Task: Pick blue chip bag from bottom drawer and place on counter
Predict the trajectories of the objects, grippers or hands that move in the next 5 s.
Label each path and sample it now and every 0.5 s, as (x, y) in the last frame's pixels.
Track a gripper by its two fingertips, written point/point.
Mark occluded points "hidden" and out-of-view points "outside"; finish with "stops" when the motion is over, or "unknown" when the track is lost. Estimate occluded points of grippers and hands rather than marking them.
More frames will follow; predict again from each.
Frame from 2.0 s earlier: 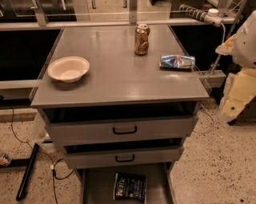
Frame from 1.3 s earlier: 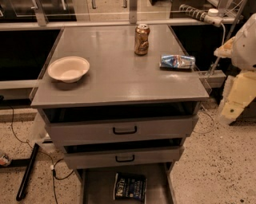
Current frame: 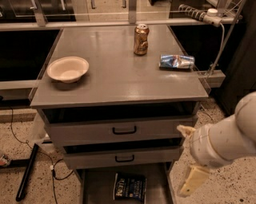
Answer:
robot gripper: (177, 127)/(181, 194) (176, 132)/(175, 194) (174, 135)/(170, 194) (172, 137)/(167, 194) (170, 141)/(165, 194) (168, 146)/(163, 195) (166, 151)/(162, 195) (160, 158)/(156, 198) (154, 165)/(151, 202) (148, 170)/(146, 202) (143, 172)/(142, 202)

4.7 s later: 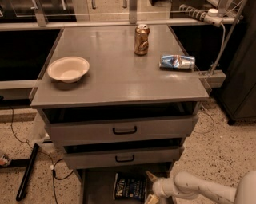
blue chip bag: (130, 187) (130, 187) (130, 187) (130, 187) (129, 188) (128, 188) (128, 188) (129, 188) (132, 187) (140, 188) (147, 183)
robot gripper: (146, 171)/(144, 202) (142, 172)/(140, 202) (139, 173)/(138, 202) (137, 175)/(136, 202) (136, 180)/(134, 198) (135, 183)/(133, 195) (135, 183)/(133, 194) (136, 183)/(134, 194) (140, 182)/(138, 194) (148, 182)/(148, 194) (156, 176)/(157, 189)

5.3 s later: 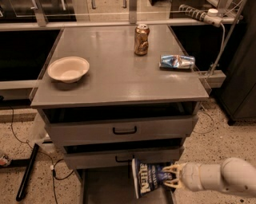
blue chip bag: (152, 178) (159, 160) (159, 159) (158, 150) (158, 129) (161, 86) (162, 58) (159, 55) (149, 43) (134, 30) (127, 30)
robot gripper: (162, 169)/(163, 183) (170, 151)/(171, 165) (171, 149)/(172, 163) (171, 140)/(173, 155) (173, 117)/(177, 134) (177, 71)/(179, 89) (180, 41)/(181, 61) (176, 39)/(176, 58) (165, 29)/(163, 47) (150, 21)/(146, 36) (143, 24)/(138, 36)

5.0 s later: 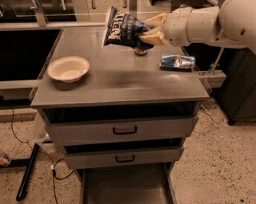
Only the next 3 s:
blue chip bag: (127, 30) (132, 41) (138, 50) (141, 58) (141, 62) stops
robot gripper: (143, 24)/(138, 36) (148, 33)/(143, 45) (154, 43)/(149, 54) (155, 50)/(149, 60) (154, 55)/(148, 65) stops

